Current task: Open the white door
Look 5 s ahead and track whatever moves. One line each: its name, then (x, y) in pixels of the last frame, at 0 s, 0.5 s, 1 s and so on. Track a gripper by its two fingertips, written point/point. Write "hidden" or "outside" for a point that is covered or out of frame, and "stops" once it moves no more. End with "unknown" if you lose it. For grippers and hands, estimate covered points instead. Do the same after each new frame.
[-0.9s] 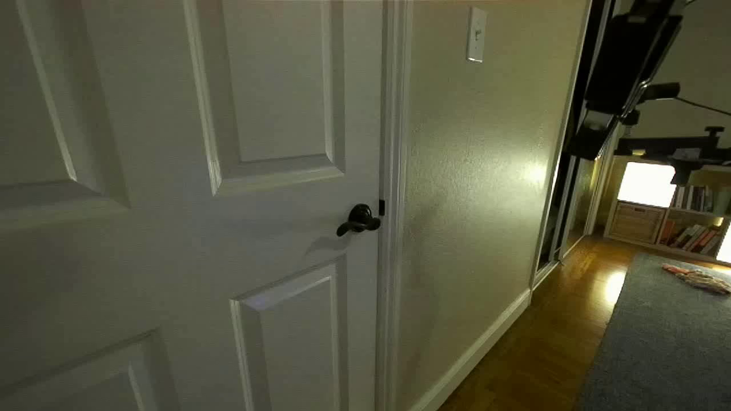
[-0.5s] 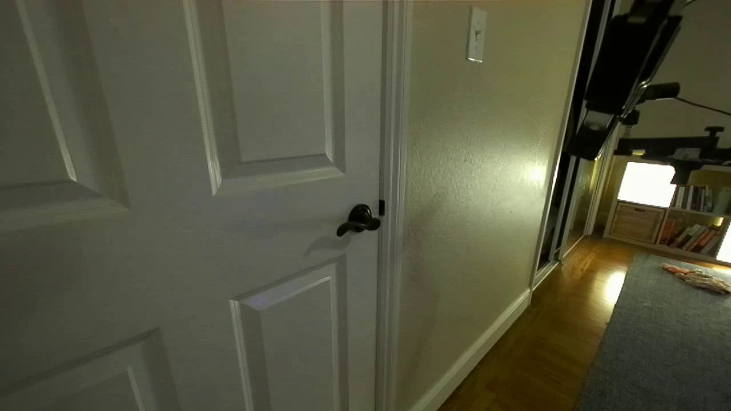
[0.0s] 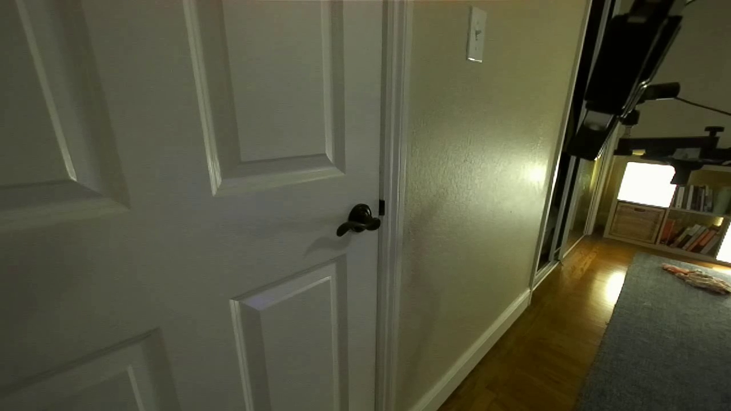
gripper: (582, 151)/(579, 151) (578, 188)/(559, 195) (552, 207)/(501, 214) (521, 201)/(465, 200) (494, 218)/(436, 212) (429, 239)/(379, 222) (397, 237)/(357, 213) (374, 237)/(345, 216) (355, 231)/(344, 221) (354, 236)/(345, 229) (361, 257)/(353, 252)

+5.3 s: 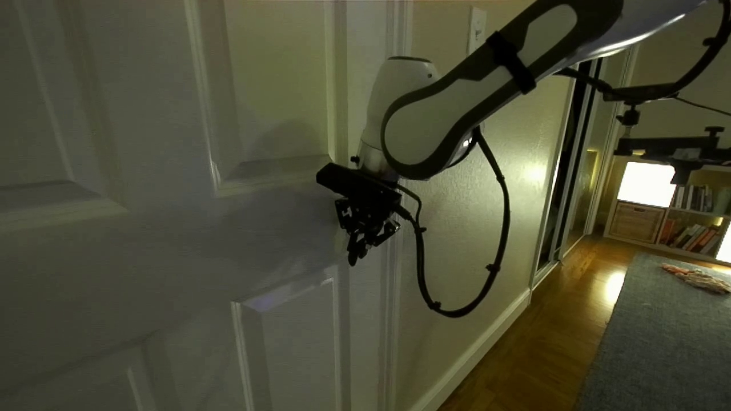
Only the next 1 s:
white panel door: (192, 205) (202, 205) (216, 205)
gripper: (360, 255)/(351, 250) (374, 263)/(364, 257) (396, 277)/(385, 269)

